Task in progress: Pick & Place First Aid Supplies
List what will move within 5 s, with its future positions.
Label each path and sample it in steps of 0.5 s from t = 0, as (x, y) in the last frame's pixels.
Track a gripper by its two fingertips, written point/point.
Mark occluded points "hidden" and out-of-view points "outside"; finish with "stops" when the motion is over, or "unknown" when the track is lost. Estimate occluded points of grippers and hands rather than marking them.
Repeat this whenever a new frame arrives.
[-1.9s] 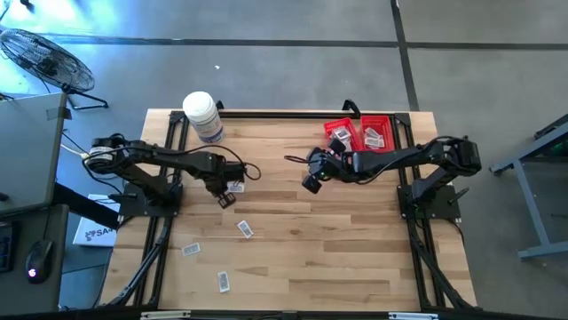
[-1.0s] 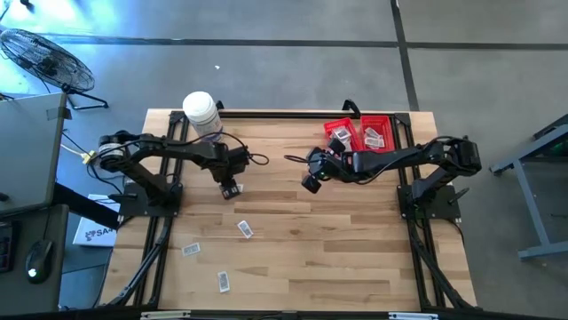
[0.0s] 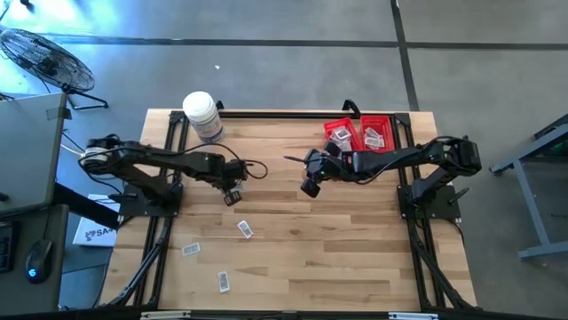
small white packet: (237, 185) (260, 176) (272, 172) hidden hidden hidden hidden hidden hidden hidden hidden
robot's left gripper: (233, 183)/(233, 183) (261, 172)/(261, 172) (265, 169)/(265, 169) (267, 169)/(267, 169) (260, 166)/(264, 172) (232, 151)/(239, 159) (235, 156)/(241, 164) (235, 157)/(241, 165) (236, 158)/(242, 166) (239, 182)/(242, 191) (253, 220)/(251, 230)
robot's right gripper: (305, 169)/(307, 165) (274, 182)/(276, 176) (270, 176)/(273, 168) (272, 172)/(273, 171) (275, 170)/(275, 170) (334, 137)/(334, 137) (372, 132)/(372, 132) (377, 136)/(379, 135) (376, 131)/(380, 128) (356, 135)/(360, 132) (337, 139)/(341, 136)

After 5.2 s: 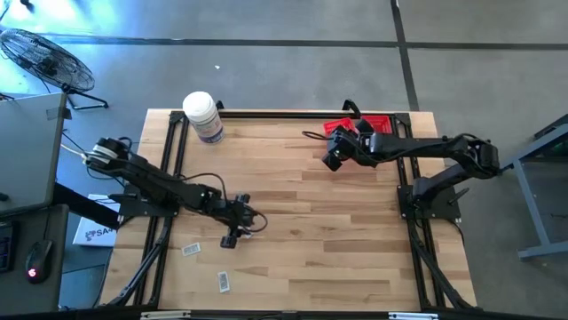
small white packet: (245, 229) hidden hidden hidden (270, 188) (272, 177) (274, 169) (272, 170) (269, 171) (267, 172) hidden
robot's left gripper: (254, 225)/(251, 234) (256, 229)/(253, 238) (253, 233)/(253, 233) (254, 227)/(254, 227) (268, 207)/(268, 207) (274, 168)/(274, 168) (274, 165)/(274, 165) (274, 166)/(274, 166) (262, 155)/(268, 164) (253, 151)/(261, 162) (245, 152)/(253, 164)
robot's right gripper: (336, 141)/(340, 138) (336, 142)/(339, 138) (333, 144)/(337, 141) (318, 154)/(321, 149) (295, 184)/(296, 179) (270, 189)/(273, 179) (262, 180)/(266, 172) (265, 173)/(266, 173) (267, 175)/(267, 175) (274, 173)/(274, 173) (346, 138)/(346, 138)

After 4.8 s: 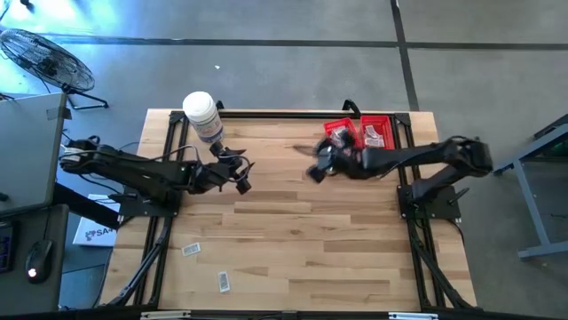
small white packet: (191, 250) (191, 250) (191, 250) (191, 250) (191, 250) (191, 250) (207, 247) (248, 231) stops
robot's left gripper: (246, 150)/(254, 162) (248, 155)/(255, 167) (248, 157)/(255, 168) (227, 187)/(232, 199) (200, 225)/(204, 237) (194, 236)/(199, 248) (215, 228)/(218, 241) (253, 209)/(254, 222) (242, 222)/(242, 235) stops
robot's right gripper: (314, 150)/(315, 150) (369, 132)/(369, 132) (375, 135)/(377, 134) (370, 129)/(375, 126) (330, 131)/(334, 127) (325, 140)/(328, 136) (323, 141)/(327, 137) (322, 144)/(326, 140) stops

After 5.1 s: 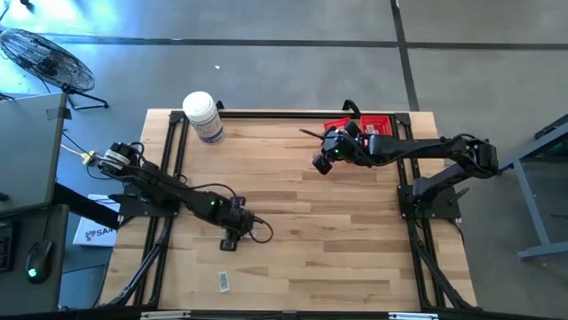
small white packet: (245, 231) hidden hidden hidden (266, 212) (268, 210) (271, 206) (272, 201) hidden hidden hidden
robot's left gripper: (245, 224)/(243, 234) (244, 227)/(243, 230) (245, 224)/(244, 226) (247, 220)/(247, 220) (253, 212)/(253, 212) (268, 205)/(268, 205) (268, 202)/(268, 202) (254, 187)/(256, 197) (250, 182)/(253, 193) stops
robot's right gripper: (321, 145)/(325, 141) (321, 145)/(325, 141) (319, 148)/(322, 144) (283, 194)/(283, 189) (273, 215)/(272, 208) (272, 209)/(271, 201) (271, 205)/(271, 204) (279, 198)/(279, 198) (351, 144)/(351, 144) (382, 141)/(382, 141) (377, 141)/(381, 138)

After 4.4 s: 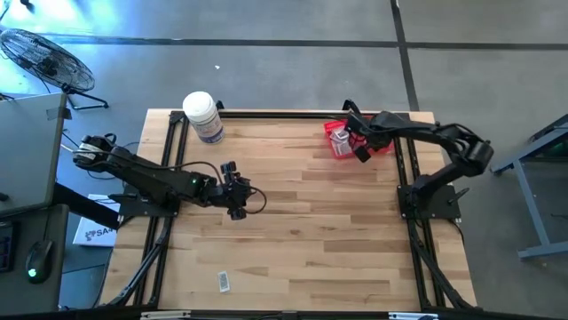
small white packet: (224, 282) (224, 282) (224, 282) (224, 282) (224, 283) (225, 285) (225, 286) (226, 286) (229, 284) (243, 259) (258, 233)
robot's left gripper: (250, 180)/(252, 191) (251, 180)/(254, 191) (246, 200)/(248, 212) (230, 244)/(228, 257) (224, 257)/(218, 268) (224, 268)/(216, 277) (227, 275)/(218, 284) (229, 273)/(222, 278) (229, 271)/(229, 272) (240, 236)/(240, 236) (257, 226)/(257, 226)
robot's right gripper: (379, 141)/(379, 141) (379, 139)/(382, 137) (366, 138)/(370, 135) (332, 142)/(336, 139) (317, 163)/(320, 159) (318, 161)/(321, 157) (318, 162)/(321, 158) (318, 162)/(321, 158) (317, 164)/(320, 160) (298, 186)/(299, 181) (276, 229)/(273, 221)

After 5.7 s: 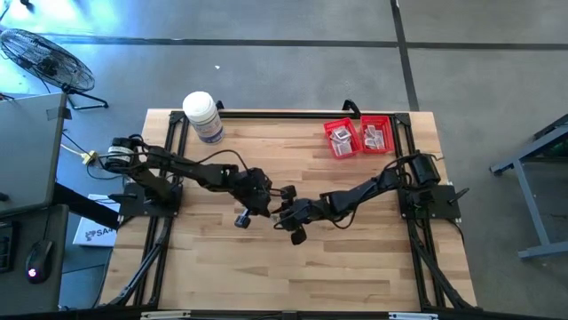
robot's left gripper: (270, 216)/(270, 216) (272, 209)/(271, 216) (273, 198)/(272, 209) (270, 194)/(269, 205) (269, 190)/(269, 202) (270, 188)/(270, 199) (269, 189)/(269, 200) (269, 200)/(269, 201) (268, 201)/(268, 201) (262, 198)/(262, 198) (263, 189)/(263, 189)
robot's right gripper: (273, 221)/(272, 214) (272, 214)/(272, 214) (271, 207)/(271, 207) (272, 208)/(272, 208) (274, 197)/(274, 197) (269, 201)/(269, 201) (269, 205)/(269, 205) (269, 205)/(269, 205) (272, 204)/(272, 203) (298, 179)/(298, 179) (373, 136)/(374, 136)

